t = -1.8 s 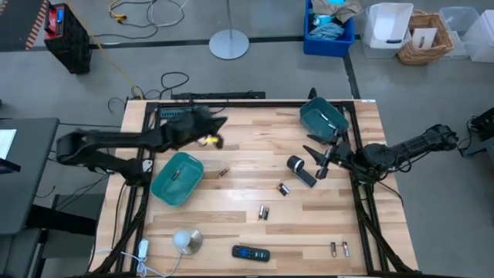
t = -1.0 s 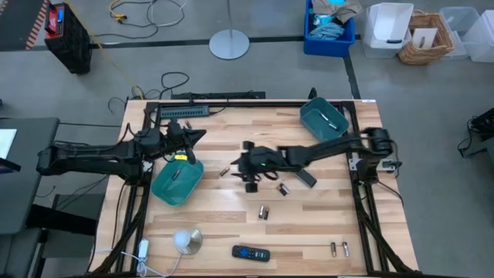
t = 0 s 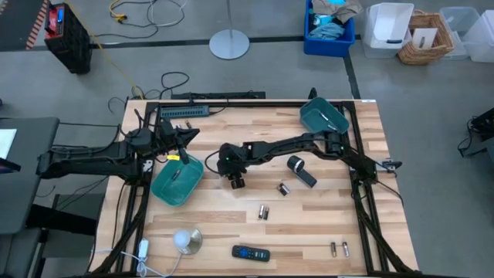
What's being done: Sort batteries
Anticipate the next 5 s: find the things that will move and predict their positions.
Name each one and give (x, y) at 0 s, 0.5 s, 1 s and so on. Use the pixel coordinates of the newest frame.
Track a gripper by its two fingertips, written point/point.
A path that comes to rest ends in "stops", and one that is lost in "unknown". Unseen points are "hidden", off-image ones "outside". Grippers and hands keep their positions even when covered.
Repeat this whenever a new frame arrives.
black and copper battery: hidden hidden hidden hidden hidden (185, 174) (186, 180) stops
robot's right gripper: (224, 177)/(223, 168) (227, 177)/(226, 172) (227, 178)/(227, 176) (224, 178)/(224, 176) (198, 181)/(197, 179) (185, 175)/(185, 172) (184, 179)/(184, 169) (202, 169)/(202, 162) (241, 177)/(241, 170) (256, 206)/(253, 194) (265, 215)/(261, 203)

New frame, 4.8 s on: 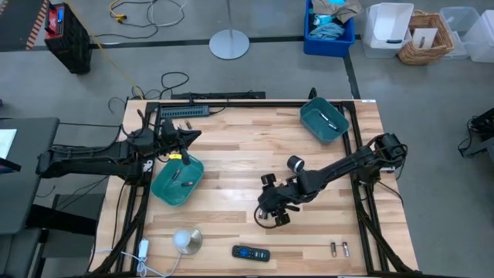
robot's right gripper: (264, 211)/(260, 199) (261, 214)/(258, 203) (283, 211)/(282, 200) (328, 236)/(335, 227) (333, 247)/(343, 241) (341, 249)/(350, 243) (343, 250)/(353, 243) (347, 252)/(355, 243) (348, 255)/(355, 246) (343, 253)/(352, 244) (343, 254)/(352, 245)

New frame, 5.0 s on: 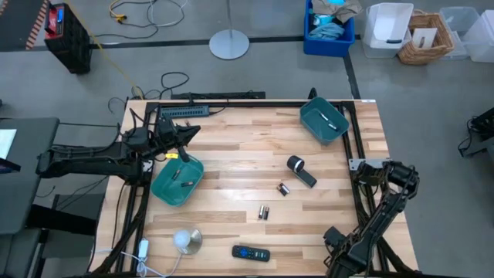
robot's left gripper: (200, 127)/(200, 127) (201, 128)/(201, 128) (201, 128)/(201, 128) (201, 128)/(201, 128) (201, 128)/(201, 128) (201, 128)/(201, 128) (201, 129)/(201, 129) (202, 131)/(202, 131) (202, 134)/(202, 134) (205, 141)/(205, 141) (207, 141)/(207, 141)
robot's right gripper: (343, 254)/(352, 245) (344, 258)/(351, 250) (344, 256)/(346, 252) (343, 252)/(345, 249) (345, 246)/(346, 244) (345, 238)/(347, 236) (315, 211)/(317, 209) (278, 188)/(279, 185) (278, 144)/(280, 142) (315, 118)/(317, 117) (317, 112)/(325, 109)

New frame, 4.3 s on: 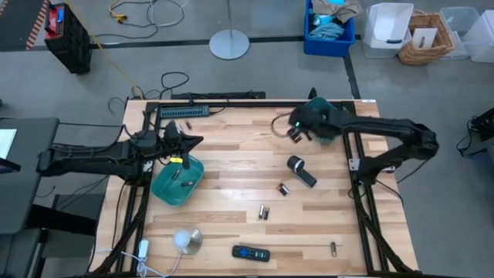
robot's left gripper: (203, 138)/(203, 138) (207, 142)/(207, 142) (203, 129)/(203, 129) (189, 115)/(192, 117) (180, 120)/(186, 123) (174, 123)/(181, 125) (176, 128)/(184, 129) (176, 128)/(183, 130) (179, 130)/(186, 131) stops
robot's right gripper: (302, 119)/(304, 118) (318, 115)/(322, 114) (307, 107)/(317, 103) (276, 115)/(284, 109) (272, 121)/(279, 114) (271, 115)/(278, 108) (274, 110)/(281, 103) stops

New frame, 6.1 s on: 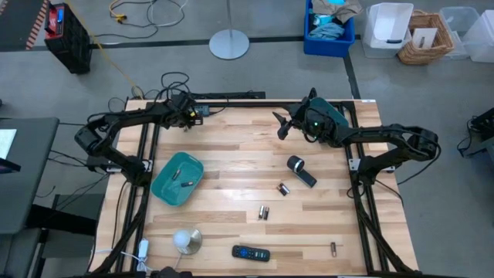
robot's left gripper: (185, 120)/(192, 120) (179, 124)/(187, 124) (180, 128)/(188, 128) (185, 129)/(187, 129) (184, 129)/(186, 130) (202, 117)/(203, 118) (247, 115)/(248, 116) (290, 114)/(291, 115) (310, 113)/(311, 114) (308, 105)/(309, 107) (306, 107)/(307, 108)
robot's right gripper: (272, 113)/(279, 105) (272, 113)/(279, 105) (272, 114)/(279, 106) (272, 115)/(279, 107) (272, 115)/(279, 107) (274, 112)/(281, 104) (283, 110)/(289, 101) (292, 125)/(297, 113) stops

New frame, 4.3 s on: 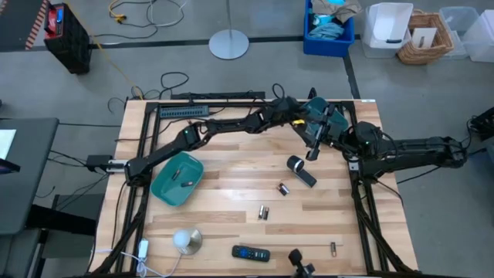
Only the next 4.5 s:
robot's left gripper: (309, 109)/(310, 110) (307, 106)/(308, 107) (306, 106)/(307, 108) (305, 104)/(308, 107) (305, 101)/(305, 101) (287, 110)/(287, 110) (225, 109)/(226, 109) (202, 111)/(210, 112) (191, 116)/(200, 116) (187, 120)/(197, 119)

